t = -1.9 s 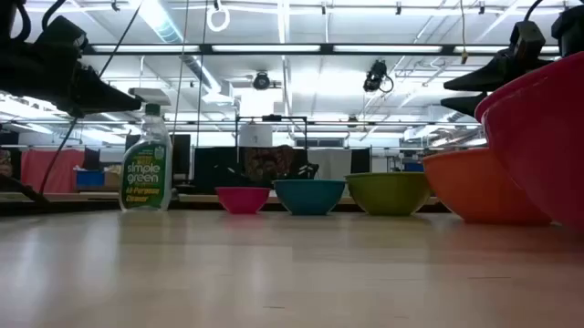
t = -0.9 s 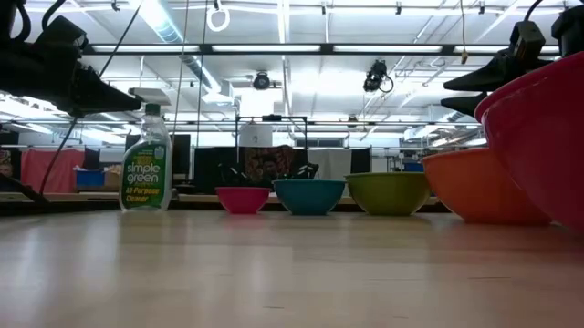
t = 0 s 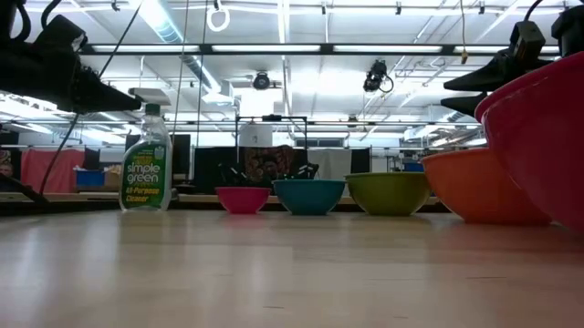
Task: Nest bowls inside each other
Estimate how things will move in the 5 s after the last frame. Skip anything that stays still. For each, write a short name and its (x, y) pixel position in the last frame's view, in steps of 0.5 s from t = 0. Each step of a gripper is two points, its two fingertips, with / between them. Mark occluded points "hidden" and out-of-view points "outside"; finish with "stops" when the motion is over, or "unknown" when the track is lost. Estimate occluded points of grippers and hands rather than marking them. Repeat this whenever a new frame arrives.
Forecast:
orange bowl: (504, 186) (504, 186) (504, 186) (504, 186) (504, 186) (504, 186) (504, 186) (504, 186) (495, 186) (482, 90) (532, 25)
robot's left gripper: (141, 105)/(141, 105) (142, 40)/(143, 38) (131, 16)/(131, 13) (124, 17)/(124, 14) (147, 18)/(148, 16) (186, 43)/(188, 42) (204, 80)/(217, 67) (209, 102)/(222, 91) (216, 94)/(228, 82) (227, 81)/(238, 68) (227, 82)/(238, 68)
robot's right gripper: (444, 87)/(441, 101) (444, 87)/(441, 101) (453, 37)/(448, 54) (419, 60)/(421, 71) (371, 29)/(373, 38) (436, 110)/(439, 113) (467, 140)/(474, 145) (487, 178)/(489, 180) (496, 180)/(497, 181) (453, 130)/(453, 130) (505, 68)/(504, 69)

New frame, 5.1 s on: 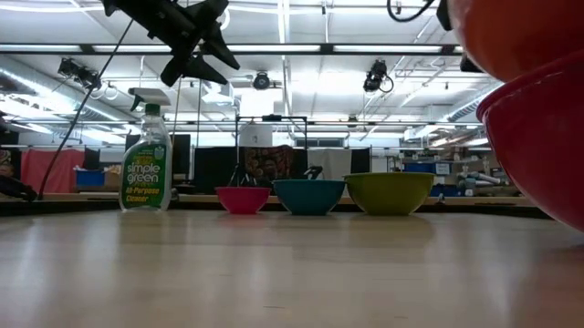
orange bowl: (550, 16) (575, 47) hidden hidden hidden hidden hidden hidden hidden hidden hidden
green bowl: (390, 193) (390, 193) (390, 193) (390, 193) (390, 193) (390, 193) (393, 191) (434, 147) (499, 76) (556, 42) (582, 55)
robot's right gripper: (520, 65)/(519, 66) (571, 104)/(568, 105) outside/(574, 124) outside (449, 123)/(443, 125) (413, 165)/(405, 159) (419, 202)/(413, 198) (434, 170)/(433, 170) (524, 44)/(521, 46) outside outside

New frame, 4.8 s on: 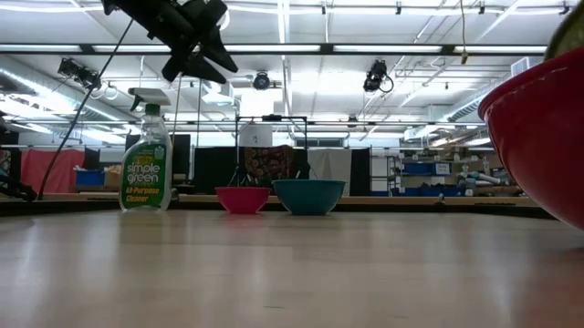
teal bowl: (309, 197) (309, 197) (309, 197) (309, 197) (309, 197) (309, 197) (307, 197) (309, 197) (369, 132) (443, 51) (543, 61)
robot's left gripper: (225, 81)/(236, 71) (230, 79)/(239, 66) (231, 78)/(239, 65) (231, 79)/(238, 68) (232, 77)/(240, 62) (217, 91)/(228, 73) (208, 90)/(219, 70) (205, 86)/(216, 64) (199, 96)/(208, 80) (218, 125)/(225, 116) (232, 138)/(241, 128)
robot's right gripper: outside outside outside outside (498, 53)/(495, 67) (340, 130)/(352, 138) (326, 172)/(344, 181) (331, 195)/(340, 198) (351, 164)/(352, 164) (429, 76)/(430, 78) (576, 60)/(573, 63)

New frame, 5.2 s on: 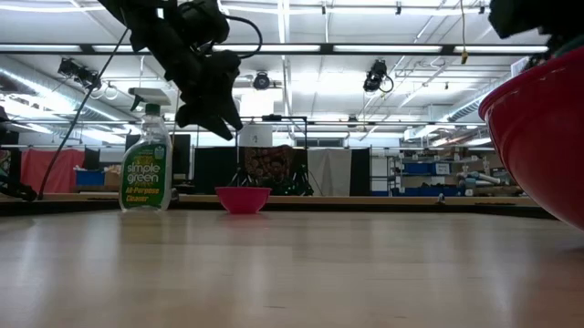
small pink bowl: (243, 200) (243, 200) (243, 200) (243, 200) (239, 195) (287, 136) (429, 31) (542, 3) hidden hidden hidden
robot's left gripper: (231, 138)/(241, 129) (229, 139)/(238, 131) (228, 143)/(234, 139) (231, 179)/(232, 187) (234, 202)/(232, 209) (279, 156)/(278, 157) (404, 18)/(404, 17) outside outside outside outside
robot's right gripper: outside outside outside/(578, 86) outside/(574, 85) (577, 69)/(564, 83) (526, 72)/(529, 85) (506, 70)/(521, 83) (462, 58)/(475, 71) (454, 46)/(465, 61) (463, 32)/(473, 51) (461, 2)/(462, 28)

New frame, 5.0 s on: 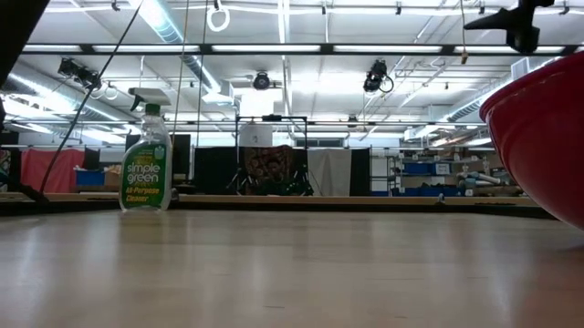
robot's left gripper: outside outside (315, 49)/(314, 39) (260, 5)/outside outside outside outside outside (181, 82)/(181, 71) (178, 90)/(178, 89) (168, 121)/(168, 121)
robot's right gripper: (461, 2)/(462, 28) (447, 28)/(444, 50) (444, 54)/(439, 76) (443, 59)/(439, 81) (443, 57)/(439, 79) (440, 72)/(439, 83) stops

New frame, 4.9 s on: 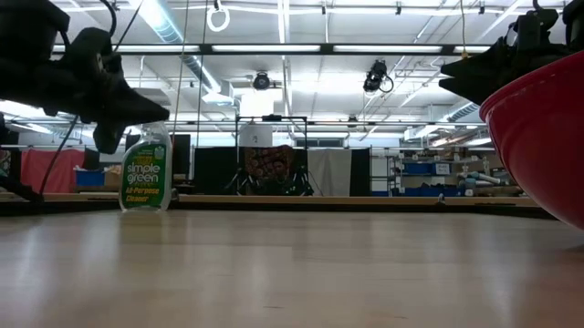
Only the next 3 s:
robot's left gripper: (169, 114)/(169, 114) (164, 146)/(165, 145) stops

